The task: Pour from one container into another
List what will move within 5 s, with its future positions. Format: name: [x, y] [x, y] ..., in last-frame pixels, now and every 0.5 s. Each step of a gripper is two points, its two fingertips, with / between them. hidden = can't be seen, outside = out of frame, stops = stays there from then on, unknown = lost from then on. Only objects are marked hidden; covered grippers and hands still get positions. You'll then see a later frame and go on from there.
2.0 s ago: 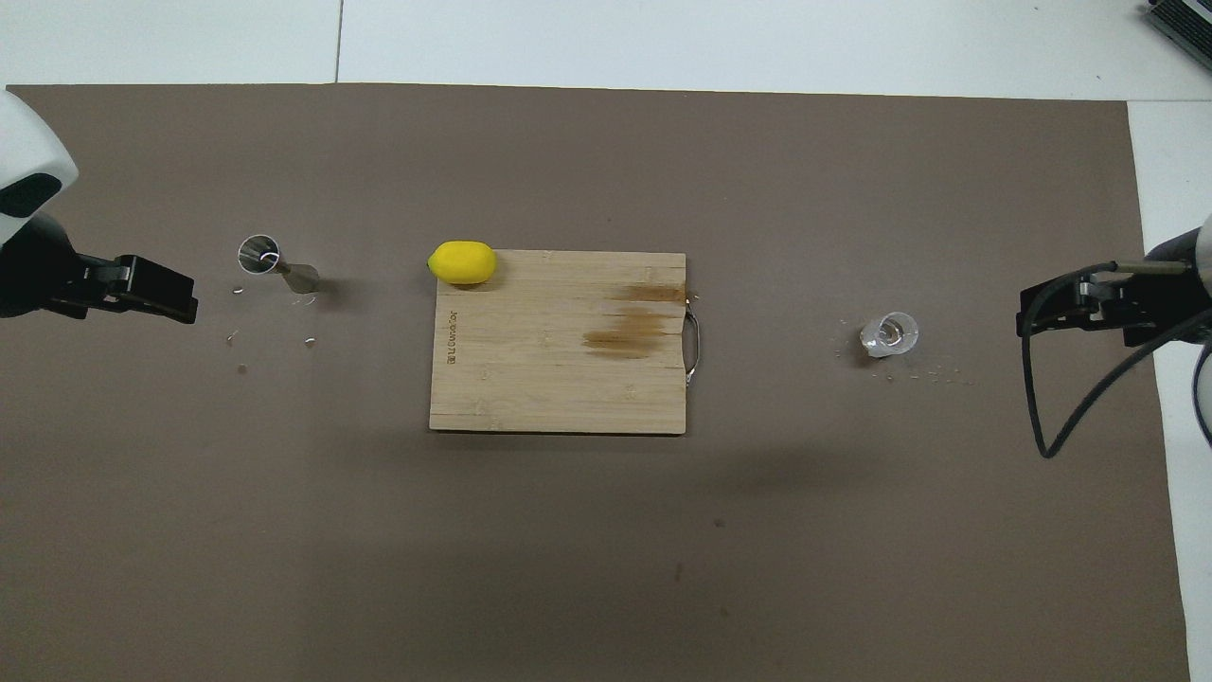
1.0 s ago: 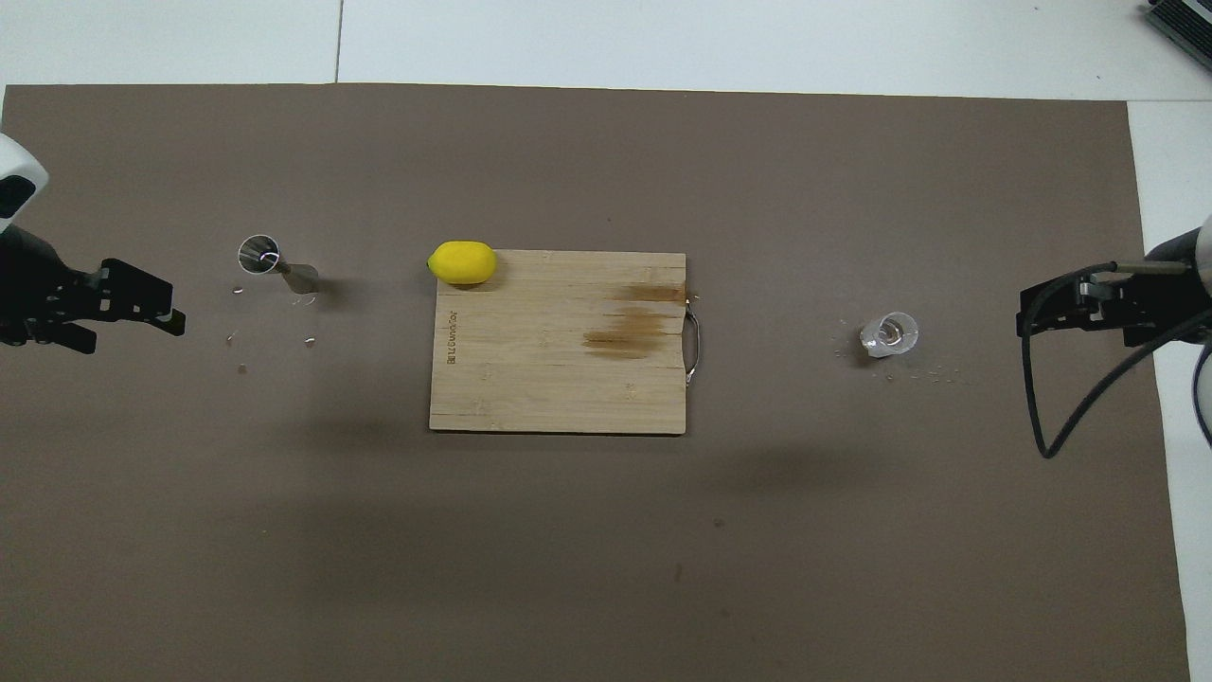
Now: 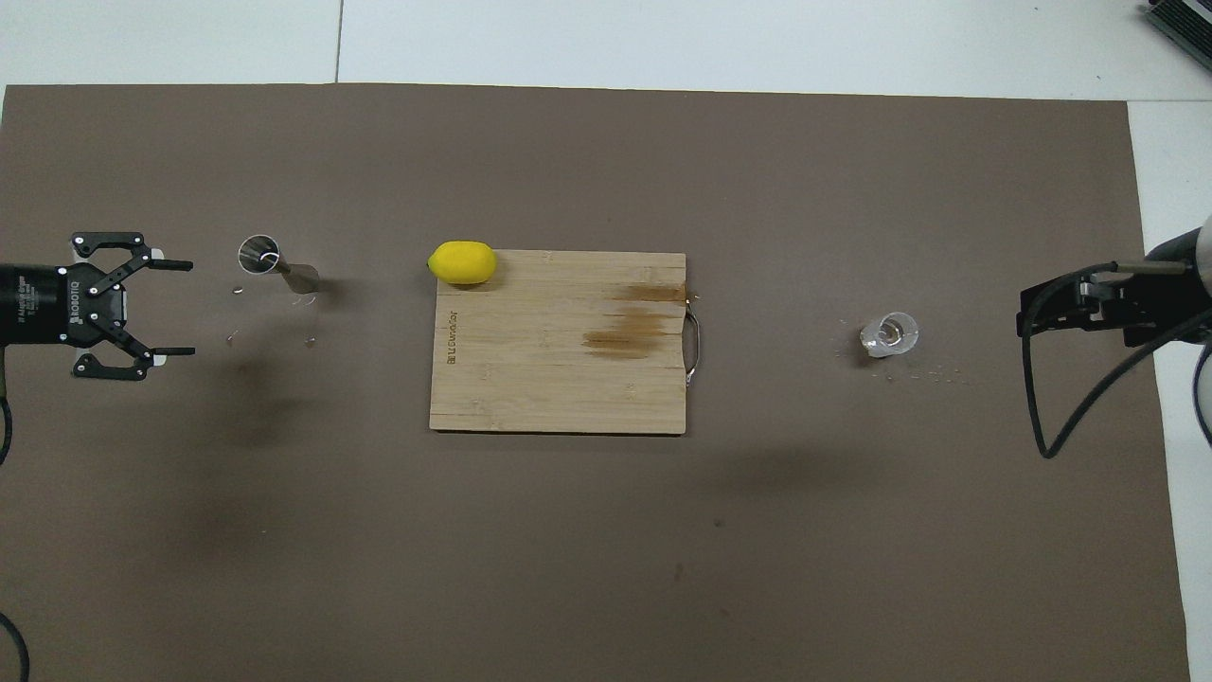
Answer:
steel jigger: [276, 263] [276, 263] [276, 263] [276, 263] [276, 263] [276, 263] [276, 263] [282, 255] [364, 237] [488, 232] [590, 251]
robot's left gripper: [188, 266]/[190, 344] [197, 248]/[221, 314] [207, 237]/[237, 297] [232, 224]/[265, 281] [243, 222]/[275, 278] [247, 223]/[278, 276] [260, 233]/[278, 265] [263, 225]/[281, 256] [353, 209]/[364, 247] [480, 196]/[491, 233] [591, 218]/[607, 255]
robot's right gripper: [1127, 334]/[1025, 325] [1127, 334]/[1025, 325] [1127, 334]/[1025, 325] [1127, 334]/[1025, 325] [1127, 334]/[1025, 325] [1127, 334]/[1025, 325] [1127, 334]/[1025, 325] [1127, 334]/[1025, 325] [1128, 338]/[1027, 327] [1111, 352]/[1015, 318] [1074, 350]/[1005, 285]

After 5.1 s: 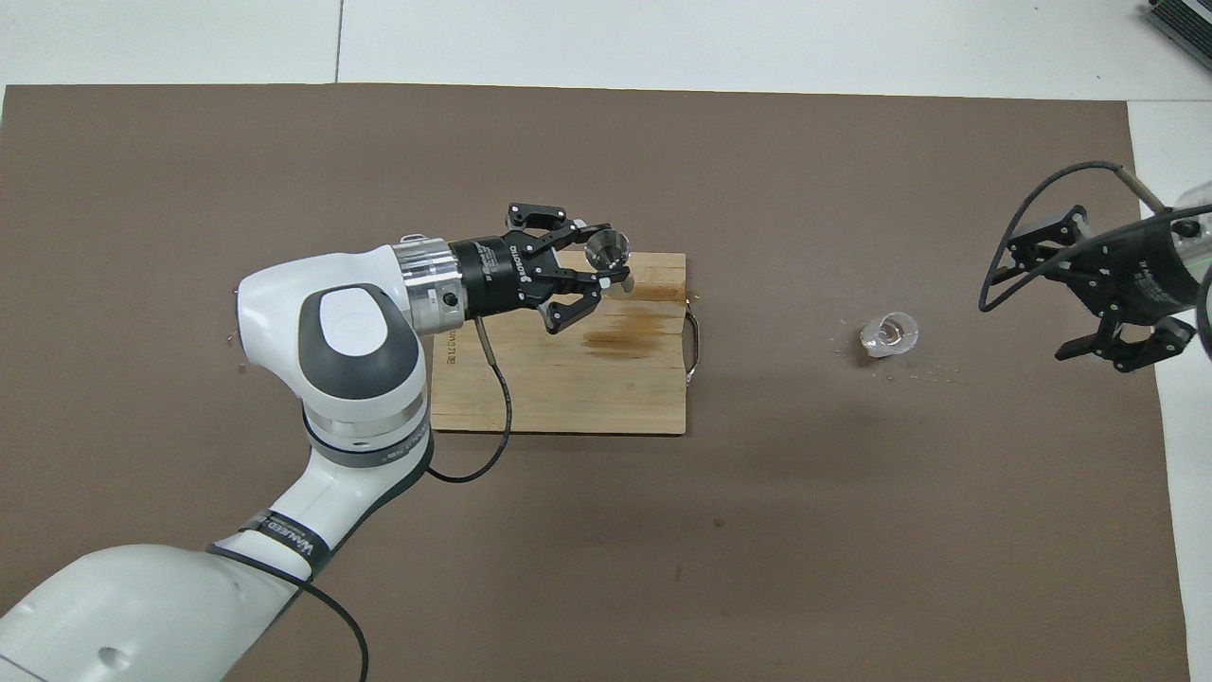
steel jigger: [610, 256] [646, 285] [651, 296] [648, 298] stops
small clear glass: [888, 335] [888, 335] [888, 335] [888, 335] [888, 335] [888, 335] [888, 335] [890, 336] [894, 337] [864, 294] [805, 257]
robot's left gripper: [611, 229]/[627, 266] [644, 260]/[661, 295] [651, 273]/[667, 306] [647, 271]/[664, 304] [630, 256]/[662, 318] [632, 243]/[665, 308] [581, 196]/[610, 273] [461, 171]/[472, 258] [315, 170]/[303, 257] [237, 203]/[201, 286] [207, 273]/[113, 297]
robot's right gripper: [1058, 347]/[997, 278] [1007, 322]/[975, 249] [972, 326]/[958, 256] [937, 340]/[927, 275] [912, 358]/[902, 295] [903, 371]/[892, 309] [896, 378]/[882, 316] [892, 375]/[879, 318] [890, 355]/[883, 322] [864, 318]/[862, 282] [799, 281]/[802, 244]

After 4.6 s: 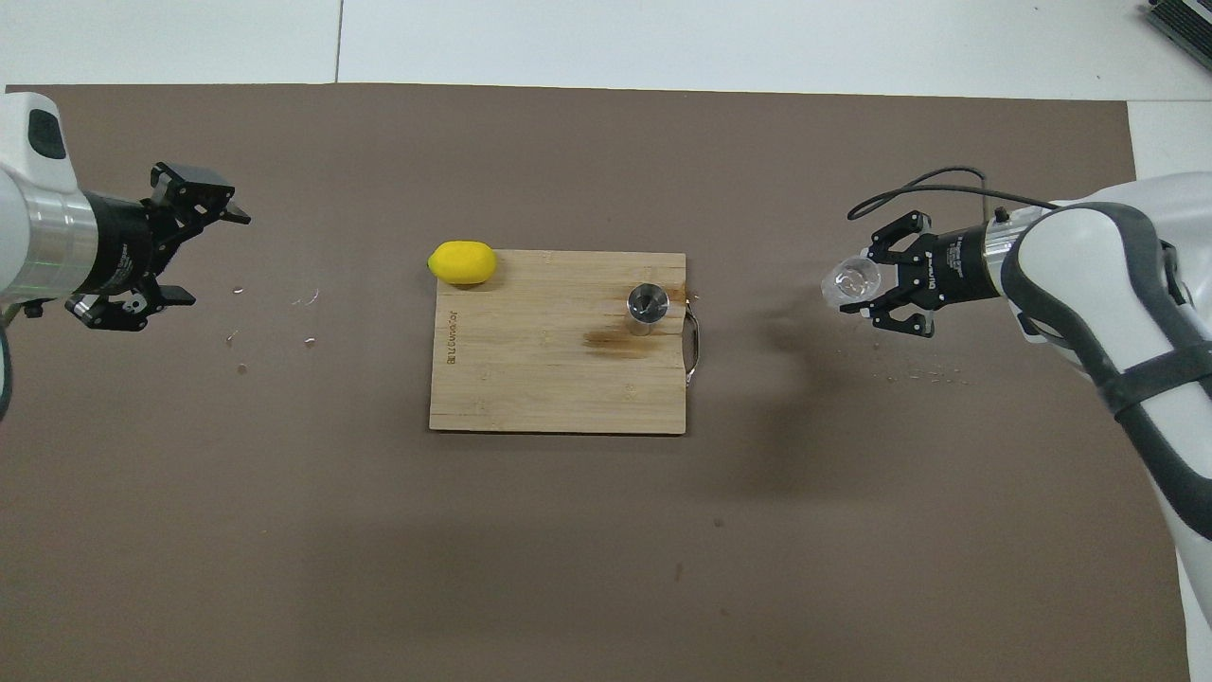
small clear glass: [852, 282] [790, 249] [737, 249] [701, 258] [686, 268] [680, 274] [675, 280] [671, 282] hidden hidden hidden
robot's left gripper: [239, 214]/[188, 288] [193, 292]/[93, 305] [150, 333]/[37, 340] [153, 337]/[40, 344] [160, 326]/[51, 334] [155, 326]/[46, 335] stops
robot's right gripper: [844, 306]/[844, 269] [785, 276]/[788, 238] [733, 275]/[738, 237] [706, 282]/[708, 243] [701, 288]/[699, 249] [703, 288]/[698, 249] [699, 291]/[691, 252] stops

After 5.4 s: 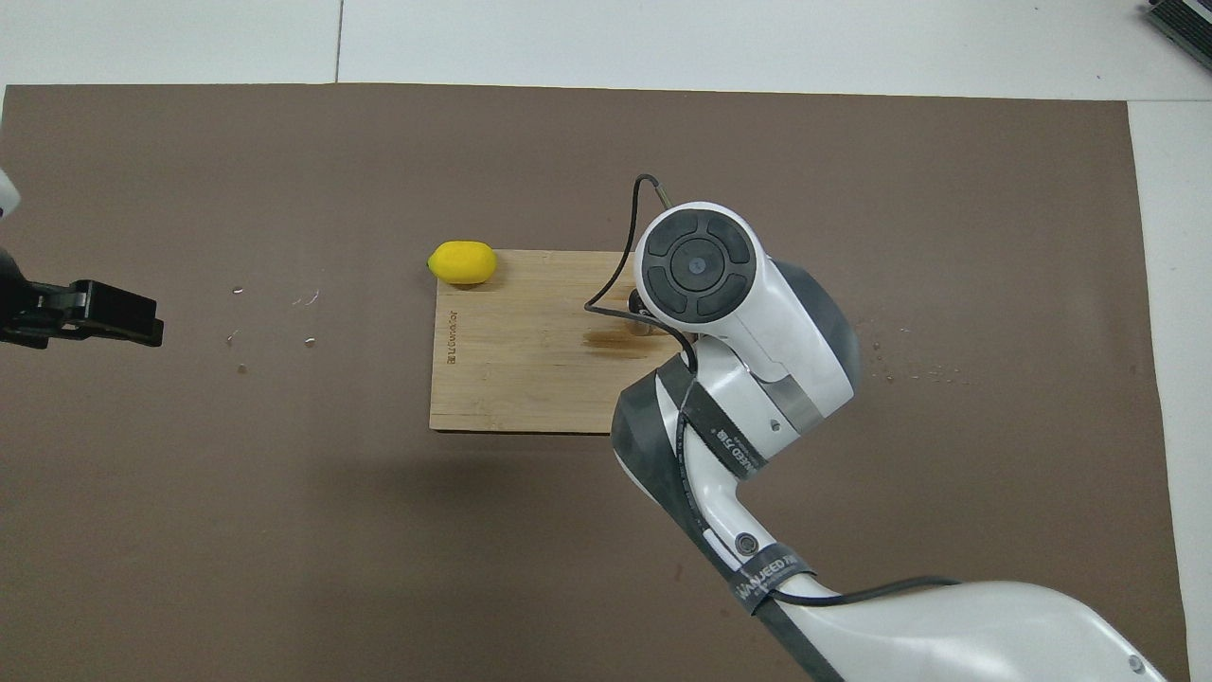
small clear glass: hidden [675, 278] [689, 264] [750, 243] [795, 274] [839, 305] [882, 335] [882, 337] [881, 339] [881, 339] hidden
robot's right gripper: [706, 293]/[692, 255] [703, 292]/[693, 253] [708, 284]/[705, 244] [759, 270]/[761, 231] [837, 302]/[837, 266] [874, 334]/[872, 300] [876, 354]/[873, 320] [885, 368]/[879, 309] [947, 378]/[923, 311] [933, 403]/[875, 356] [933, 378]/[859, 352]

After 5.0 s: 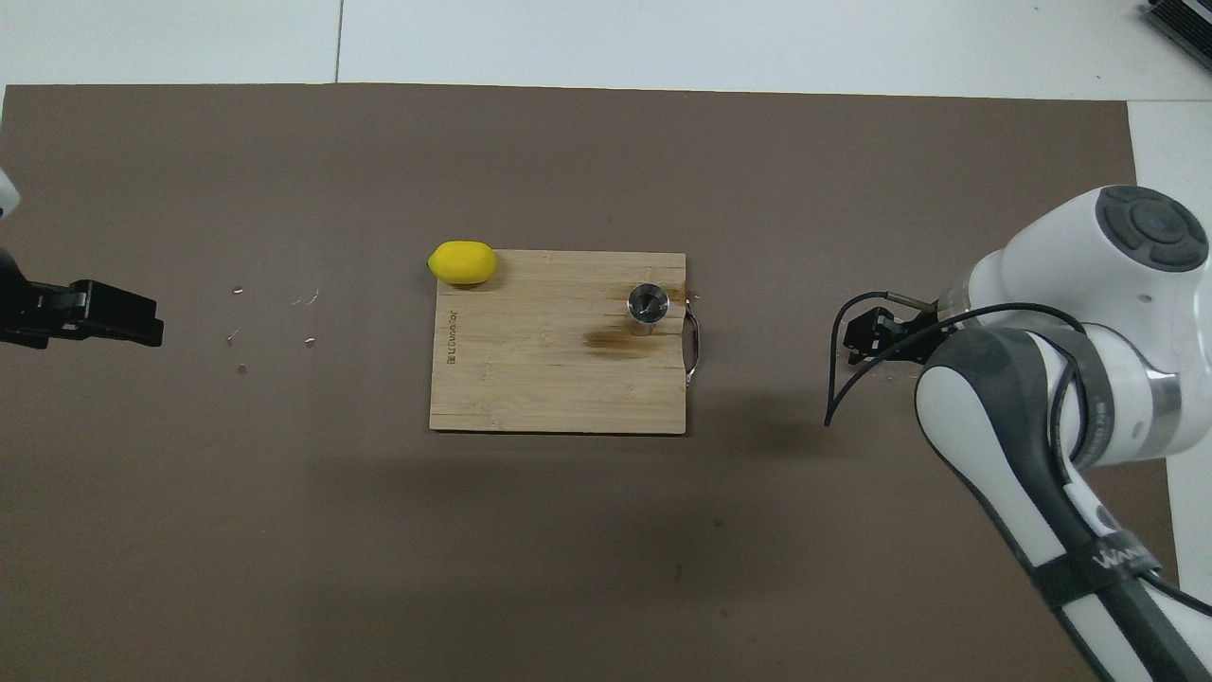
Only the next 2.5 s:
robot's right gripper: [929, 382]/[856, 355] [1029, 322]/[944, 297] [1157, 291]/[1057, 261] [1160, 328]/[1054, 309] [1148, 335]/[1043, 319] [1135, 334]/[1030, 320]

